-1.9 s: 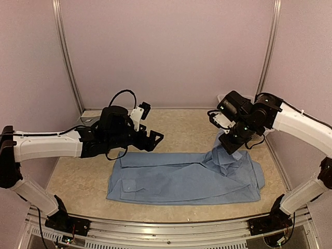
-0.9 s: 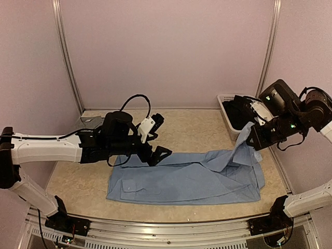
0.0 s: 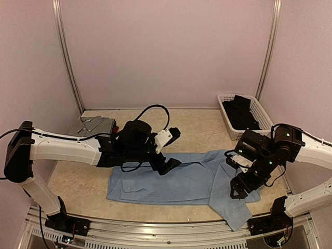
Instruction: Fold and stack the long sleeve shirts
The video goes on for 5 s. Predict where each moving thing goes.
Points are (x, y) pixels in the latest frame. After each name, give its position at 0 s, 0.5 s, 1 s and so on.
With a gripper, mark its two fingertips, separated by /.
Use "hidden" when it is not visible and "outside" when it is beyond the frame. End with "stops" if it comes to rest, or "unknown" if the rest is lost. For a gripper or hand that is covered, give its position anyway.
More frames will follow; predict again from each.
robot's left gripper: (168, 145)/(180, 163) (163, 143)/(175, 160) (162, 143)/(174, 161) (162, 143)/(175, 161) (162, 144)/(174, 161) (162, 144)/(174, 162) (162, 145)/(174, 162) (165, 150)/(177, 168) (197, 174)/(203, 195) (221, 194)/(219, 214) (220, 207)/(218, 219)
robot's right gripper: (232, 197)/(246, 188) (227, 158)/(242, 158) (230, 161)/(241, 162) (232, 163)/(234, 163) (238, 156)/(238, 156) (239, 162)/(239, 162) (239, 171)/(240, 171) (241, 176)/(247, 178) (241, 166)/(247, 168) (234, 156)/(241, 158) (233, 157)/(239, 159)

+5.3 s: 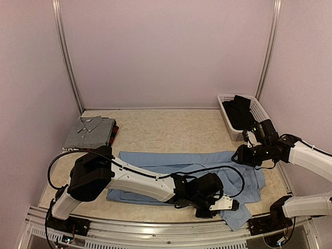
robot's left gripper: (219, 210)/(218, 213) (213, 212)/(213, 212) (219, 187)/(219, 195) (233, 206)/(231, 222) (228, 212)/(225, 225) (228, 220)/(227, 222) (221, 204)/(221, 204) (233, 193)/(233, 193) (238, 204)/(238, 204) (231, 210)/(230, 211) (225, 168)/(225, 168)
robot's right gripper: (232, 158)/(239, 160) (232, 159)/(238, 160) (232, 158)/(239, 160) (232, 159)/(239, 160) (233, 161)/(239, 162) (232, 161)/(238, 162) (233, 153)/(240, 155) (235, 146)/(243, 148) stops

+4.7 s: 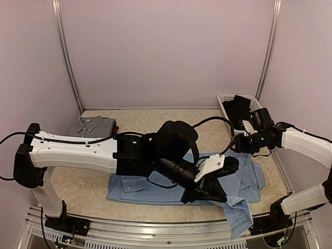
light blue long sleeve shirt: (190, 182) (188, 178) (187, 176) (185, 175) (184, 176) (185, 176) (185, 177) (185, 178) (186, 178) (186, 178) (179, 177)
robot's left gripper: (226, 200)/(226, 200) (221, 156)/(221, 156) (192, 139)/(192, 139) (168, 138)/(168, 138) (152, 139)/(152, 139) (145, 151)/(145, 151) (143, 159)/(144, 159) (125, 162)/(137, 163) (136, 159)/(151, 162) (142, 170)/(155, 174) (136, 174)/(150, 178)
robot's right gripper: (230, 147)/(238, 148) (235, 146)/(243, 147) (237, 145)/(245, 146) (235, 146)/(242, 147) (234, 147)/(241, 149) (232, 148)/(239, 149) (231, 150)/(239, 151) (231, 150)/(238, 152) (225, 159)/(232, 159) (226, 167)/(233, 168) (220, 165)/(227, 165)

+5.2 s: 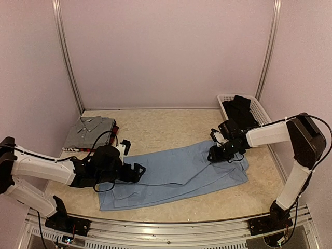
light blue long sleeve shirt: (172, 176) (166, 173) (160, 170) (156, 168) (155, 167) (157, 167) (165, 168) (175, 163) (179, 160) stops
robot's left gripper: (128, 166)/(145, 170) (113, 153)/(131, 154) (117, 159)/(135, 161) (114, 159)/(132, 158) (118, 171)/(136, 172) (121, 173)/(139, 175) (143, 181)/(160, 187) (161, 183)/(178, 190) (170, 179)/(187, 187) (157, 161)/(173, 175) (152, 177)/(159, 200)
robot's right gripper: (208, 160)/(215, 159) (189, 143)/(196, 140) (191, 135)/(200, 130) (171, 153)/(180, 147) (181, 165)/(191, 159) (194, 158)/(204, 155) (192, 147)/(202, 144) (185, 135)/(193, 131) (189, 123)/(197, 118) (196, 132)/(207, 126) (190, 183)/(200, 175)

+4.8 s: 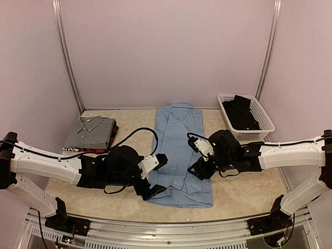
light blue long sleeve shirt: (179, 159) (179, 159) (179, 159) (179, 159) (178, 162) (177, 163) (177, 164) (178, 167) (180, 166) (179, 152) (179, 148)
robot's left gripper: (155, 168)/(166, 189) (152, 189)/(155, 208) (157, 194)/(158, 204) (160, 200)/(160, 200) (156, 206)/(156, 206) (155, 207)/(155, 207) (154, 208)/(154, 208) (153, 211)/(153, 211) (156, 197)/(156, 197) (162, 149)/(162, 149) (165, 141)/(165, 141)
robot's right gripper: (189, 170)/(198, 162) (194, 190)/(203, 182) (196, 192)/(205, 185) (198, 193)/(207, 186) (198, 203)/(207, 193) (196, 215)/(204, 205) (194, 215)/(197, 212) (199, 217)/(199, 217) (201, 204)/(201, 204) (205, 161)/(205, 161) (204, 148)/(204, 148)

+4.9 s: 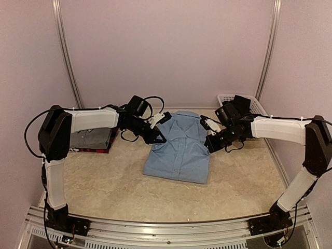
robot's left gripper: (165, 141)/(165, 141) (161, 140)/(162, 141) (151, 134)/(155, 136) (157, 140)/(161, 144) (164, 165)/(168, 169) (164, 164)/(168, 169) (164, 163)/(169, 168) (155, 159)/(161, 164) (132, 143)/(151, 150) (121, 146)/(137, 148) (117, 156)/(132, 152)
robot's right gripper: (204, 148)/(204, 148) (203, 145)/(206, 144) (208, 137)/(213, 136) (191, 155)/(196, 153) (199, 160)/(204, 158) (201, 148)/(207, 145) (198, 171)/(204, 168) (199, 177)/(205, 173) (194, 161)/(205, 154) (184, 163)/(194, 155) (176, 169)/(187, 165)

